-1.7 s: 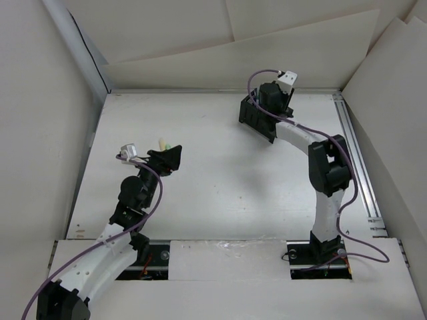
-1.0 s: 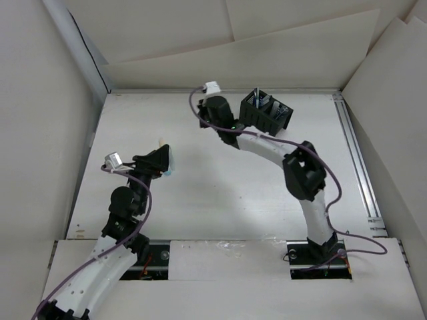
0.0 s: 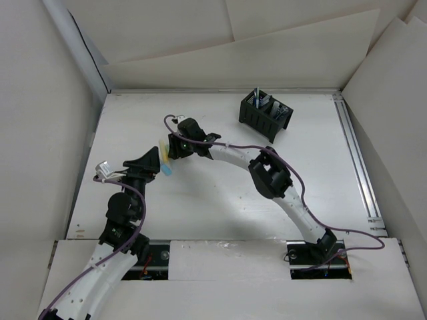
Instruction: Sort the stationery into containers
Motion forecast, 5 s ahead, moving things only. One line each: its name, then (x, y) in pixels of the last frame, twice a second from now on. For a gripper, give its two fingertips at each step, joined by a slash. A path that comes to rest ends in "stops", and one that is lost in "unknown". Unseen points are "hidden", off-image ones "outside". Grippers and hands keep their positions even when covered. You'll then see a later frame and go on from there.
green highlighter: (170, 156) (179, 156) (201, 145) (280, 87) hidden hidden hidden hidden (272, 112) hidden hidden
yellow highlighter: (163, 151) (152, 154) (143, 156) (143, 156) (143, 156) (143, 156) (143, 156) (143, 156) (143, 156) (143, 156) hidden
robot's left gripper: (146, 154)/(155, 146) (147, 154)/(156, 146) (148, 153)/(158, 146) (157, 152)/(168, 146) (158, 152)/(169, 145) (159, 152)/(170, 145) (159, 152)/(170, 145) (160, 153)/(171, 145) (160, 153)/(171, 141) (160, 160)/(173, 144) (155, 163)/(165, 148)
robot's right gripper: (169, 156)/(176, 154) (170, 157)/(172, 156) (193, 152)/(195, 152) (277, 91)/(278, 92) (279, 97)/(281, 97) (277, 99)/(279, 100) (274, 104)/(278, 106) (272, 95)/(281, 99) (237, 137)/(237, 137) (234, 145)/(241, 145) (246, 140)/(252, 140)

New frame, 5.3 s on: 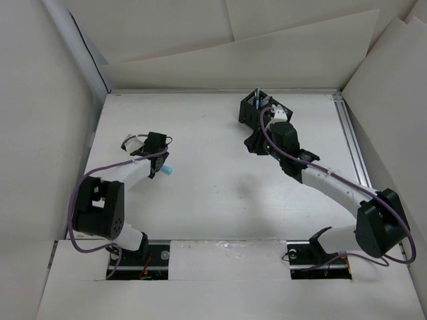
blue highlighter: (161, 167) (161, 167) (163, 168) (170, 168) (185, 158) (198, 156) (205, 157) (207, 157) (229, 141) (269, 111) (284, 103)
robot's left gripper: (152, 169)/(160, 157) (152, 168)/(161, 157) (155, 165)/(158, 161) (162, 167)/(165, 163) (178, 156)/(181, 153) (197, 147)/(200, 145) (203, 151)/(207, 151) (205, 150)/(209, 150) (204, 150)/(216, 149) stops
robot's right gripper: (245, 141)/(252, 141) (245, 141)/(251, 141) (246, 141)/(253, 141) (244, 142)/(255, 143) (236, 149)/(247, 148) (220, 149)/(230, 148) (206, 139)/(216, 138) (205, 144)/(207, 144) (216, 134)/(218, 134) (285, 94)/(286, 95) (289, 85)/(291, 86)

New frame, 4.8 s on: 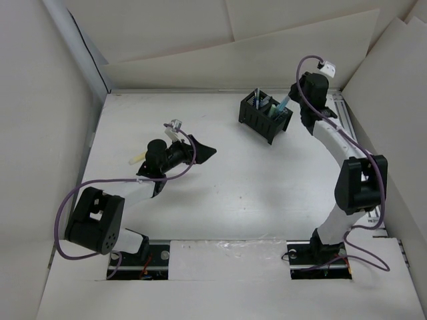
blue highlighter: (284, 103) hidden hidden (276, 112) stops
yellow highlighter: (143, 156) (143, 156) (143, 156) (143, 156) (143, 156) (143, 156) (143, 156) (143, 156) (143, 154) (146, 154) (170, 151)
robot's left gripper: (204, 149)/(216, 149) (204, 149)/(216, 149) (200, 150)/(213, 148) (174, 152)/(187, 142) (151, 151)/(159, 135) (140, 161)/(144, 146) (141, 165)/(144, 151) (138, 164)/(140, 151) (138, 158)/(139, 152) (139, 156)/(140, 151) (163, 152)/(166, 148)
robot's right gripper: (293, 85)/(295, 87) (276, 94)/(278, 95) (276, 99)/(286, 103) (280, 103)/(281, 103) (263, 135)/(263, 135) (270, 131)/(270, 131) (271, 131)/(271, 131) (270, 131)/(270, 131) (269, 131)/(269, 131) (261, 133)/(266, 134) (236, 143)/(246, 142)

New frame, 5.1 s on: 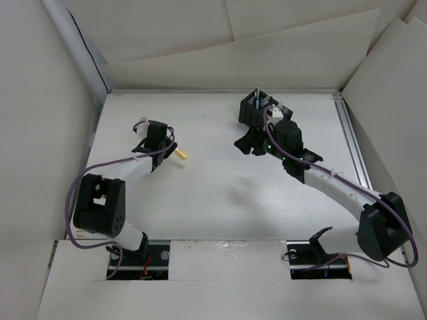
yellow highlighter: (177, 151) (201, 159) (211, 159) (216, 161) (220, 162) (222, 161) (233, 150) (271, 107) (281, 101) (272, 111) (271, 111)
robot's left gripper: (170, 148)/(173, 144) (196, 155)/(199, 153) (206, 153)/(209, 152) (211, 156)/(214, 155) (215, 156)/(217, 155) (216, 155)/(218, 154) (212, 157)/(220, 154) (205, 153)/(216, 154) (203, 154)/(215, 156) (203, 154)/(215, 156) (199, 152)/(212, 154)
robot's right gripper: (234, 143)/(244, 142) (228, 138)/(238, 138) (216, 144)/(225, 145) (210, 142)/(218, 143) (209, 146)/(215, 147) (212, 149)/(213, 149) (222, 141)/(224, 141) (277, 85)/(280, 86) (286, 87)/(288, 88) (278, 92)/(280, 93) (271, 94)/(288, 100)

